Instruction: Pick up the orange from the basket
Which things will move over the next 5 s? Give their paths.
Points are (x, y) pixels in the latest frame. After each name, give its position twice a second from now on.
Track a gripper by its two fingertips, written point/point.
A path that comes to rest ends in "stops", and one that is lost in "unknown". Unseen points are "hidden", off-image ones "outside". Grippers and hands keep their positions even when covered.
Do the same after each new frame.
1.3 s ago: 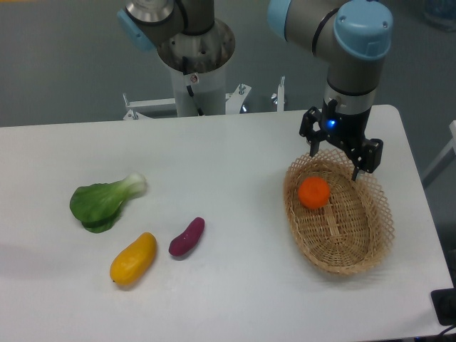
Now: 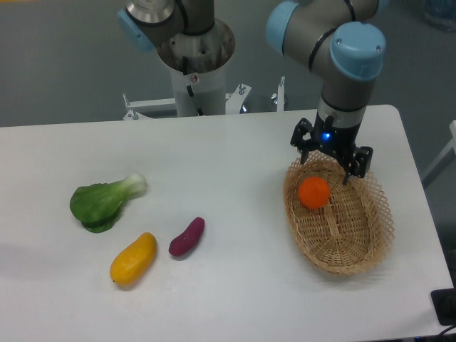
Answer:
orange: (314, 192) (314, 192) (314, 192) (314, 192) (314, 192) (314, 192) (314, 192) (314, 193) (321, 194) (322, 203) (296, 205)
gripper: (344, 180)/(305, 161) (355, 194)/(324, 171) (342, 196)/(311, 174) (332, 197)/(303, 176) (331, 199)/(301, 178) (326, 201)/(296, 181) (328, 203)/(300, 185) (327, 203)/(301, 186) (330, 202)/(308, 188) (349, 210)/(320, 200) (303, 213)/(270, 205)

